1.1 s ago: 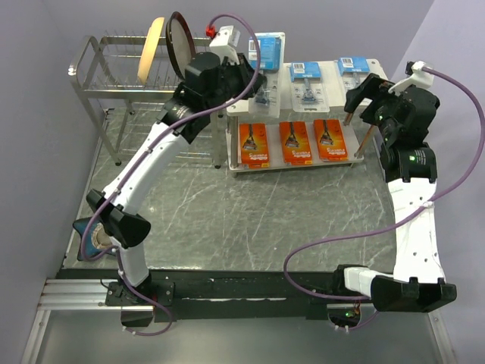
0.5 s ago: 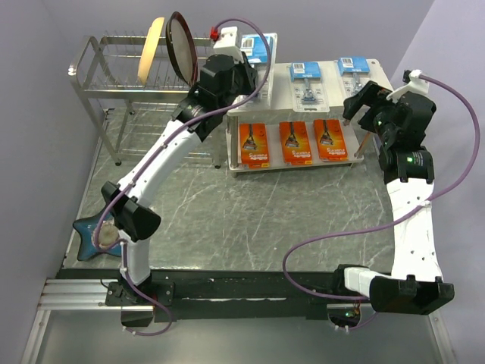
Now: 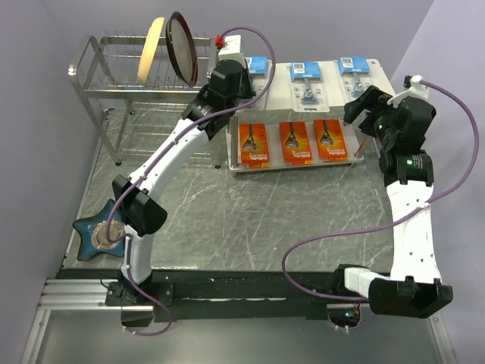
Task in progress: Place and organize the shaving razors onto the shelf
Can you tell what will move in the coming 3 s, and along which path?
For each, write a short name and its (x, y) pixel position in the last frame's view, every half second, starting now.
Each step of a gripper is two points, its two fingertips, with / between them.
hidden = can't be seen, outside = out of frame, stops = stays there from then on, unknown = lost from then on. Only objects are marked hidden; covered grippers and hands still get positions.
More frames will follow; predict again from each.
robot's left gripper: (247, 78)/(250, 78) (243, 79)/(247, 78) (239, 78)/(261, 71) (213, 75)/(234, 69) (220, 132)/(220, 132) (216, 127)/(216, 127) (217, 128)/(217, 128)
robot's right gripper: (348, 105)/(373, 116) (349, 105)/(373, 117) (347, 105)/(371, 117) (347, 88)/(366, 94) (308, 105)/(308, 105) (307, 117)/(307, 117) (311, 112)/(311, 112)

